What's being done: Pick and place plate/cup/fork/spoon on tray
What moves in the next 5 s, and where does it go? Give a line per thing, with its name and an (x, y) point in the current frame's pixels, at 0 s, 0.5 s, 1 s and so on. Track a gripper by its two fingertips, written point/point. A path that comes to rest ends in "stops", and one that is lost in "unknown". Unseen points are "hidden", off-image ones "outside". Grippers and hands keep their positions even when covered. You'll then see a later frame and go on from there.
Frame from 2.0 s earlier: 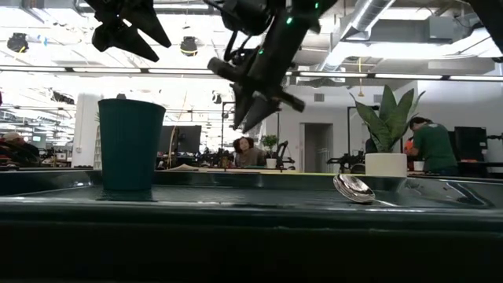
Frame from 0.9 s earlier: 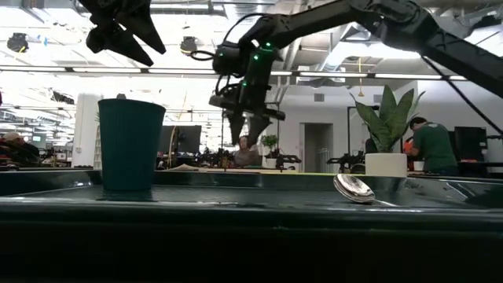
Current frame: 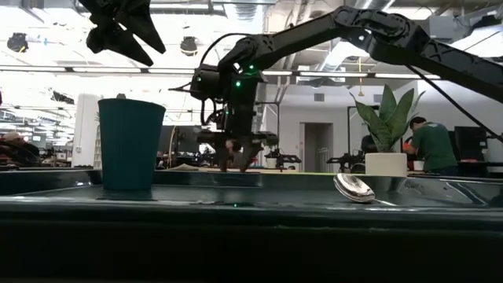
fork with peach handle: hidden hidden hidden hidden hidden hidden hidden (253, 160) (346, 94) (433, 97) (464, 134)
robot's right gripper: (220, 175)/(239, 175) (225, 176)/(239, 175) (232, 175)/(234, 175) (253, 177)/(258, 176) (259, 176)/(265, 174) (250, 170)/(264, 163) (250, 190)/(260, 187) (268, 181)/(270, 181) (345, 92)/(347, 92) (454, 79)/(458, 84) outside

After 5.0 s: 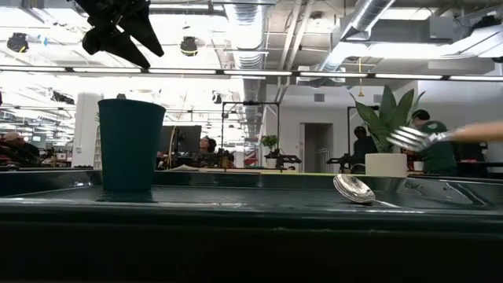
fork with peach handle: (464, 134) (459, 174) (456, 187) (451, 192) (445, 196) (445, 196) (445, 196) (445, 196) (445, 196) (450, 196) (456, 199)
robot's right gripper: outside outside outside outside outside (481, 72)/outside (429, 146)/(431, 147) (391, 161)/(392, 161) (393, 169)/(393, 169) (403, 186)/(404, 186) (375, 164)/(375, 164)

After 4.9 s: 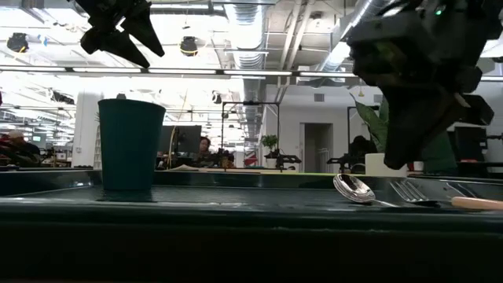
metal spoon: (364, 193) (364, 193) (364, 193) (374, 193) stops
robot's right gripper: (388, 165)/(389, 166) (341, 181)/(341, 181) (359, 190)/(360, 190) (375, 194)/(376, 194) (382, 195)/(382, 195) (365, 169)/(366, 169) (377, 86)/(381, 86) (404, 101)/(421, 106) (378, 155)/(399, 159) (355, 182)/(372, 186) (356, 185)/(363, 187)

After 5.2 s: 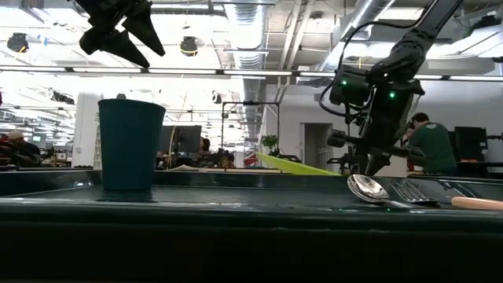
lime green plate: (303, 168) (307, 174) (308, 175) (308, 175) (308, 175) (307, 175) (303, 175) (299, 175) (292, 165) (285, 153) (280, 115)
robot's right gripper: (357, 186)/(359, 186) (358, 178)/(358, 178) (354, 161)/(357, 161) (354, 176)/(374, 186) (337, 163)/(353, 177) (341, 171)/(357, 184) (331, 175)/(344, 189) (333, 182)/(342, 190) (338, 185)/(338, 185) (330, 156)/(330, 156) (327, 116)/(327, 116)

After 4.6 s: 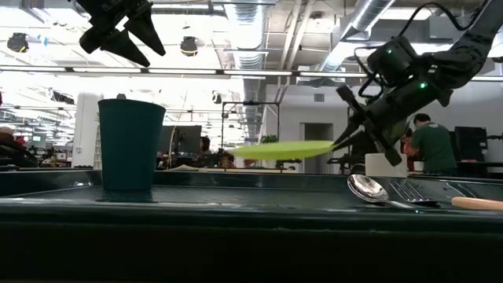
lime green plate: (283, 150) (279, 106) (285, 71) (305, 47) (305, 57) (272, 110) (216, 142) (161, 175) (149, 179) stops
robot's right gripper: (328, 147)/(329, 147) (326, 108)/(326, 108) (325, 82)/(325, 82) (357, 74)/(357, 74) (390, 73)/(390, 73) (359, 90)/(359, 90) (302, 120)/(303, 122) (284, 148)/(285, 150) (277, 155)/(279, 158) (278, 155)/(280, 159) (276, 152)/(282, 162)

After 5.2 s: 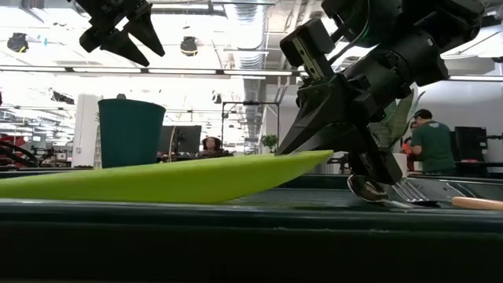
robot's left gripper: (148, 64)/(162, 55) (148, 64)/(162, 55) (148, 64)/(162, 55) (148, 64)/(162, 55) (148, 64)/(162, 55) (148, 64)/(162, 55) (149, 64)/(162, 55) (149, 65)/(162, 54) (162, 11)/outside outside (113, 24)/(107, 3)
robot's right gripper: (275, 151)/(283, 163) (275, 151)/(282, 163) (274, 149)/(283, 165) (270, 140)/(288, 169) (269, 137)/(291, 172) (279, 145)/(301, 178) (297, 116)/(317, 144) (302, 14)/(308, 42) outside/(346, 4) outside (392, 12)/(385, 32)

